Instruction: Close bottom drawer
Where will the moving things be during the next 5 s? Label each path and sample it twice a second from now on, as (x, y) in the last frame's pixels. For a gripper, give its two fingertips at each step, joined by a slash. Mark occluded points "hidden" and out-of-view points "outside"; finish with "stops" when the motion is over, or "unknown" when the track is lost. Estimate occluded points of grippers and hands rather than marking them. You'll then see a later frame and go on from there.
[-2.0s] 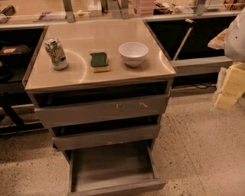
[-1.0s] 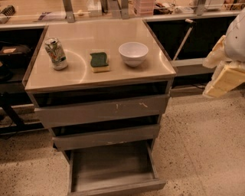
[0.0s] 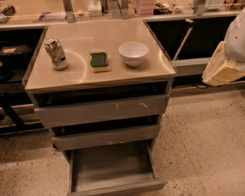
robot gripper with yellow fingers: (203, 78)/(204, 81) (196, 101)/(196, 105) (189, 125)/(189, 128) (183, 143)/(183, 146) (181, 150)/(181, 154) (174, 164)/(174, 167) (171, 168)/(171, 171) (167, 180)/(167, 184) (163, 192)/(163, 194) (162, 194)/(162, 194) (161, 194)/(161, 194)

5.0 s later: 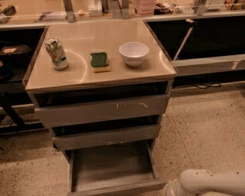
gray wooden drawer: (113, 170) (113, 170) (113, 170) (113, 170) (113, 170) (113, 170) (113, 170) (112, 166) (111, 160) (111, 159) (111, 158)
robot gripper with yellow fingers: (161, 194)/(161, 194) (158, 194)/(157, 194) (154, 194)/(154, 194) (151, 193)/(150, 194) (149, 191)/(149, 194) (149, 190)/(148, 192) (148, 188)/(148, 191) (152, 183)/(146, 194) (157, 175)/(148, 194) (153, 180)/(146, 194) (149, 187)/(147, 192)

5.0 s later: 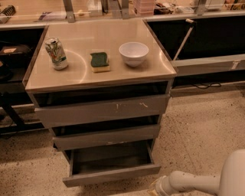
gray wooden drawer: (111, 158) (111, 158) (111, 158) (111, 158) (111, 158) (111, 158) (111, 158) (111, 158) (110, 154) (109, 149) (109, 147)
robot gripper with yellow fingers: (149, 187)/(147, 192) (147, 187)/(146, 189) (142, 183)/(142, 186) (138, 180)/(138, 182) (135, 176)/(134, 179) (134, 176)/(134, 178) (133, 176)/(133, 178) (135, 173)/(133, 183) (136, 170)/(133, 187) (138, 166)/(133, 189) (136, 169)/(133, 184)

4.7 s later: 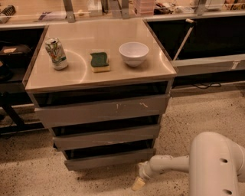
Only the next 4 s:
robot gripper with yellow fingers: (139, 164)/(133, 189) (135, 172)/(133, 181) (133, 172)/(133, 176) (134, 169)/(134, 171) (137, 165)/(137, 167) (138, 163)/(138, 165) (139, 160)/(139, 163) (139, 159)/(138, 164) (140, 155)/(137, 168)

